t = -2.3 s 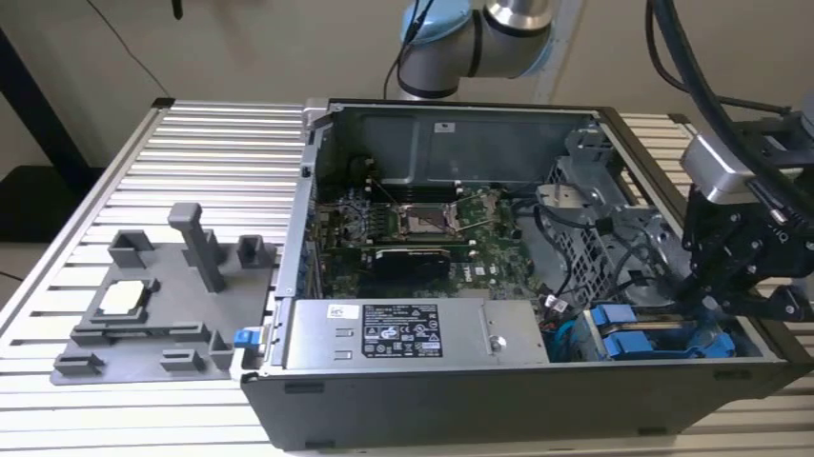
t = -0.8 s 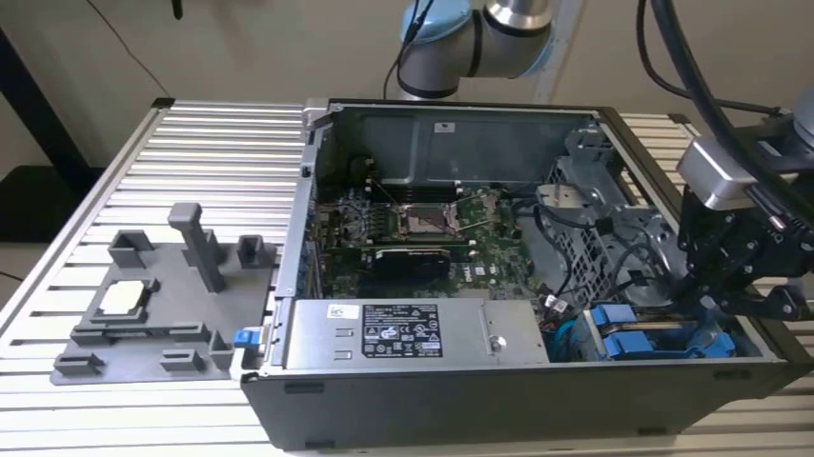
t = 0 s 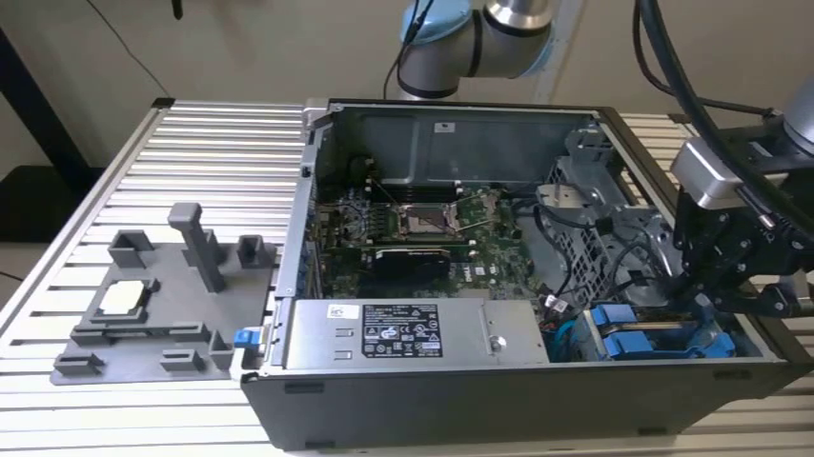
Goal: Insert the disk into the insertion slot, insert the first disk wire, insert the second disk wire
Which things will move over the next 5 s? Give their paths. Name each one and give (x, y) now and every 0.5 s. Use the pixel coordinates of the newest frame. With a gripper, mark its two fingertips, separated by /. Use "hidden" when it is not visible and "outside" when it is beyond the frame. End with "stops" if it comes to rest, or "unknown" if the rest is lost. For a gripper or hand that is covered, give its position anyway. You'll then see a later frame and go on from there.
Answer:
gripper: (679, 298)/(685, 307) (679, 300)/(684, 309) (677, 297)/(682, 306) (676, 298)/(682, 307) (676, 299)/(681, 308) (674, 301)/(679, 310) (673, 302)/(678, 312) (676, 293)/(685, 309) (689, 278)/(699, 295) (703, 262)/(714, 279) (713, 251)/(725, 268)

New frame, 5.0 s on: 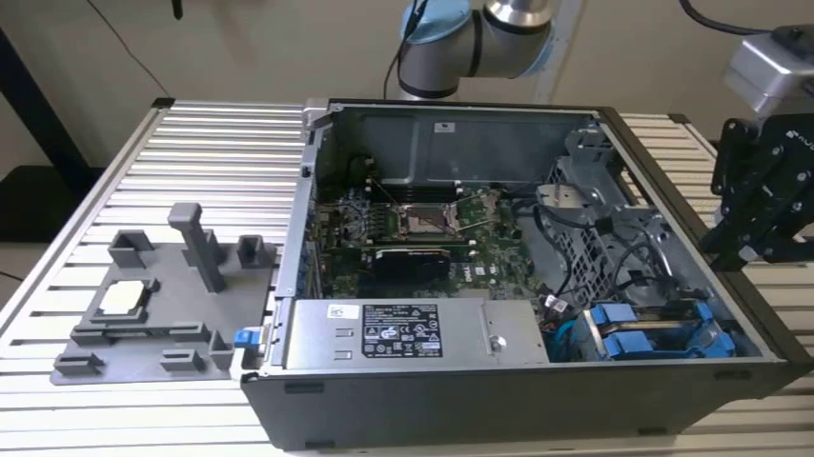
gripper: (713, 251)/(725, 268) (712, 249)/(724, 266) (700, 235)/(711, 251) (687, 219)/(697, 234) (675, 208)/(684, 221) (660, 208)/(669, 221) (643, 208)/(651, 222) (626, 208)/(634, 222) (614, 209)/(622, 222) (604, 210)/(612, 223) (593, 210)/(601, 224)

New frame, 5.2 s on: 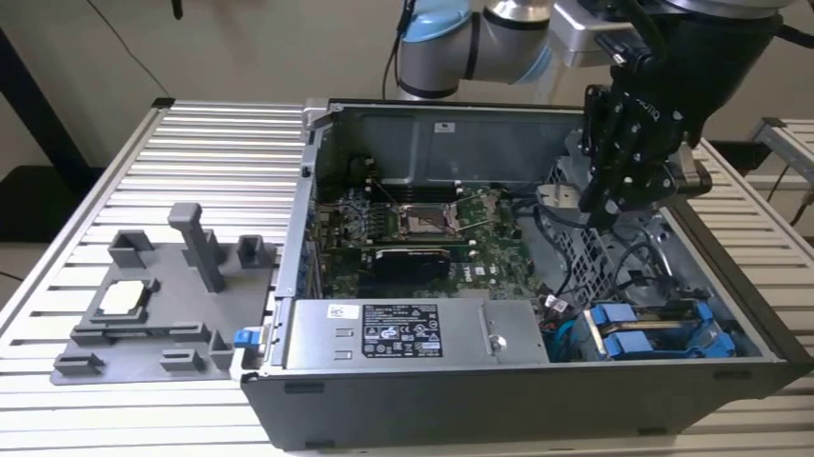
gripper: (590, 212)/(599, 225) (592, 216)/(602, 229) (592, 214)/(601, 226) (595, 219)/(605, 231) (597, 225)/(608, 236) (599, 231)/(610, 242) (601, 234)/(612, 245) stops

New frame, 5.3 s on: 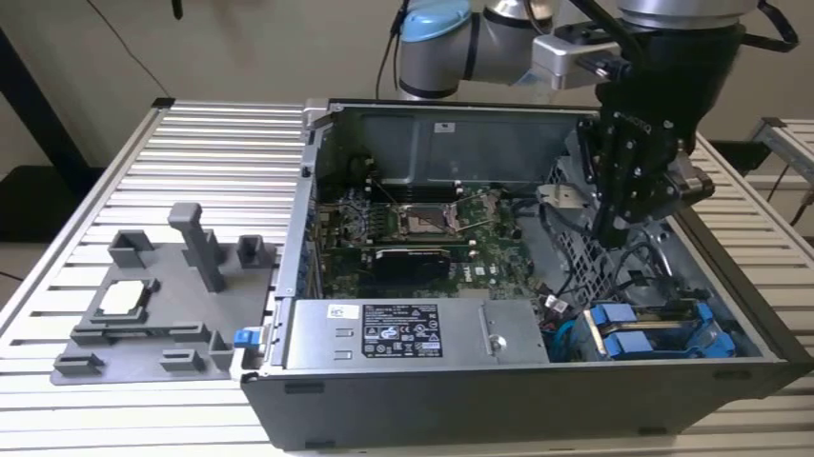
thicker black disk cable with connector: (566, 239) (571, 242) (580, 248) (589, 252) (601, 256) (612, 259) (617, 260) (618, 259) (615, 254) (612, 250) (611, 248)
gripper: (606, 241)/(610, 245) (613, 254)/(617, 258) (623, 269)/(628, 274) (637, 281)/(642, 286) (654, 290)/(659, 295) (672, 297)/(677, 302) (678, 298)/(684, 304) (677, 297)/(683, 303) (668, 283)/(672, 289) (661, 272)/(665, 278) (658, 269)/(662, 274)

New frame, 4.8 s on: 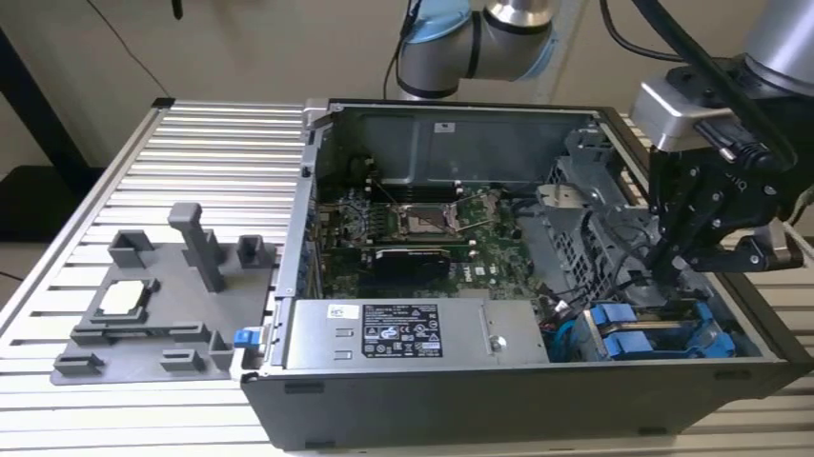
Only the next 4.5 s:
gripper: (658, 269)/(662, 274) (652, 271)/(656, 277) (650, 273)/(653, 279) (656, 276)/(660, 282) (663, 281)/(667, 287) (661, 283)/(665, 289) (661, 284)/(665, 290) (662, 287)/(666, 293) stops

